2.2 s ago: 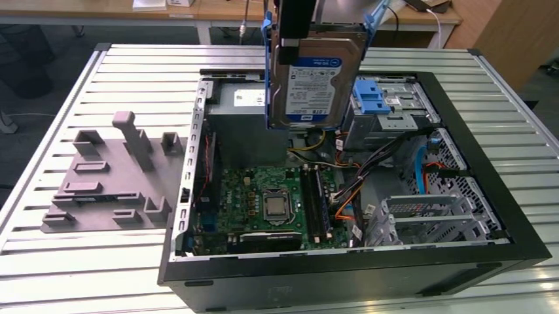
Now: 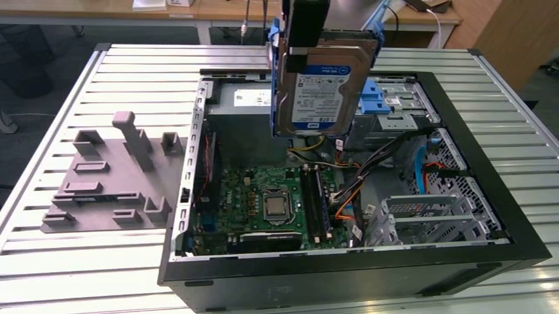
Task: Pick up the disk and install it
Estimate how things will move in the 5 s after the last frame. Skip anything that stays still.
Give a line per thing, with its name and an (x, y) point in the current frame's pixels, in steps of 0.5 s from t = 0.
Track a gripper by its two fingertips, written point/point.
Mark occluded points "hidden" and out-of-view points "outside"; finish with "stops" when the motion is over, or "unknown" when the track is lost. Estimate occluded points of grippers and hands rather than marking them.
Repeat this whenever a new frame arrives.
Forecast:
hard drive in blue caddy: (321, 85) (325, 87) (327, 89) (329, 92) (331, 94) (333, 96) (335, 97) (337, 99) (339, 101) (341, 104) (342, 106)
gripper: (295, 57)/(297, 70) (297, 59)/(299, 73) (299, 61)/(301, 75) (301, 63)/(304, 78) (303, 65)/(306, 80) (305, 67)/(308, 82) (307, 69)/(310, 84) (309, 71)/(312, 87) (311, 73)/(314, 89) (312, 76)/(316, 91) (314, 77)/(317, 93)

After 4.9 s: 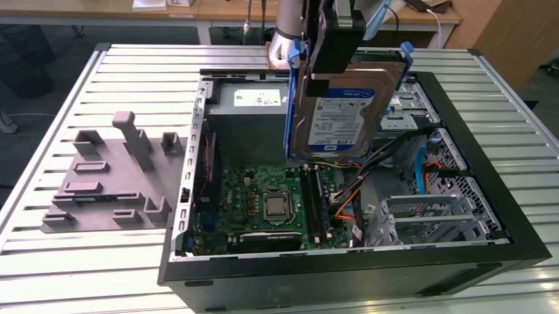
hard drive in blue caddy: (342, 106) (342, 106) (343, 106) (346, 107) (349, 109) (351, 110) (353, 113) (356, 119) (360, 122) (366, 123) (370, 126)
gripper: (313, 77)/(317, 93) (314, 77)/(317, 93) (314, 77)/(317, 93) (314, 77)/(318, 94) (322, 78)/(326, 94) (323, 80)/(327, 96) (324, 85)/(328, 102) (326, 91)/(330, 108) (330, 94)/(334, 111) (337, 94)/(342, 112) (341, 96)/(346, 114)

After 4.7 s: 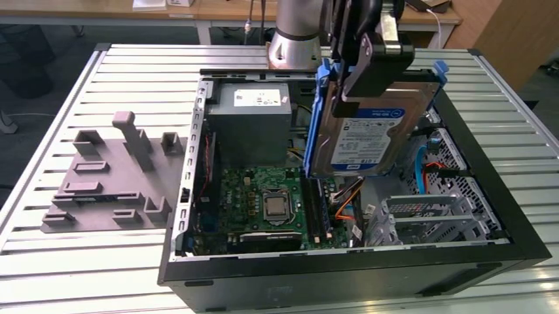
hard drive in blue caddy: (369, 124) (372, 128) (375, 131) (379, 133) (386, 136) (392, 138) (397, 139) (402, 141) (403, 144) (406, 147) (410, 151)
gripper: (339, 95)/(344, 113) (342, 98)/(347, 116) (344, 102)/(350, 121) (350, 104)/(356, 123) (356, 106)/(363, 125) (364, 107)/(370, 126) (371, 109)/(378, 128) (375, 111)/(382, 130) (376, 112)/(383, 131) (378, 118)/(386, 137) (383, 120)/(391, 140)

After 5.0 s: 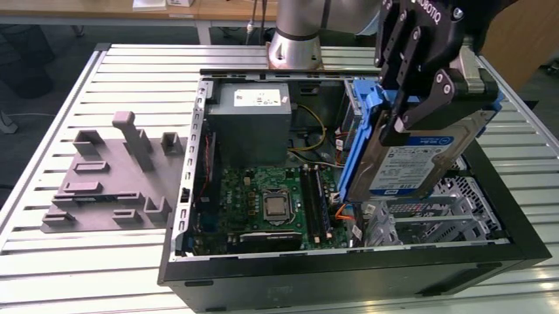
hard drive in blue caddy: (410, 151) (420, 152) (430, 152) (438, 154) (442, 156) (444, 157) (444, 158) (446, 159) (449, 161) (452, 163) (455, 165)
gripper: (383, 120)/(391, 140) (395, 120)/(404, 140) (407, 121)/(417, 140) (413, 122)/(424, 142) (418, 125)/(429, 145) (421, 126)/(431, 146) (420, 127)/(431, 147) (422, 129)/(433, 149) (427, 131)/(438, 150) (429, 132)/(440, 152) (434, 135)/(445, 155)

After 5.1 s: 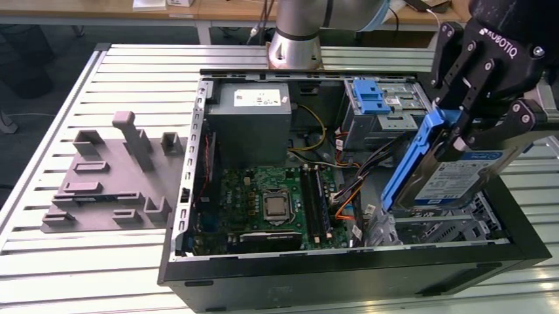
hard drive in blue caddy: (456, 165) (457, 166) (459, 166) (460, 167) (459, 168) (458, 170) (457, 172) (456, 173) (454, 175) (453, 177) (451, 180)
gripper: (434, 136)/(445, 155) (438, 137)/(449, 156) (441, 137)/(452, 157) (442, 138)/(453, 158) (441, 140)/(452, 159) (440, 141)/(451, 161) (439, 143)/(449, 162) (437, 145)/(448, 164) (437, 147)/(448, 166) (437, 149)/(447, 168) (435, 152)/(445, 171)

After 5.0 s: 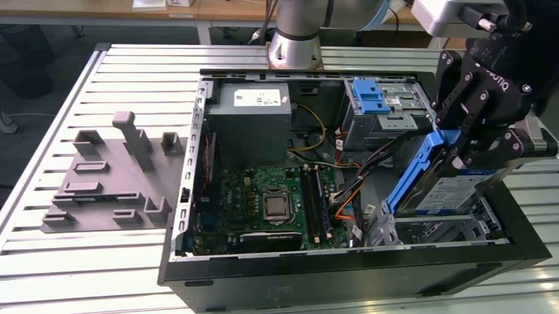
hard drive in blue caddy: (451, 180) (441, 192) (432, 204) (423, 216) (413, 229) stops
gripper: (435, 152)/(445, 171) (435, 153)/(445, 172) (435, 153)/(445, 172) (432, 153)/(444, 177) (428, 158)/(440, 181) (430, 166)/(435, 176) (433, 170)/(433, 171) (433, 171)/(433, 171) (434, 171)/(434, 171) stops

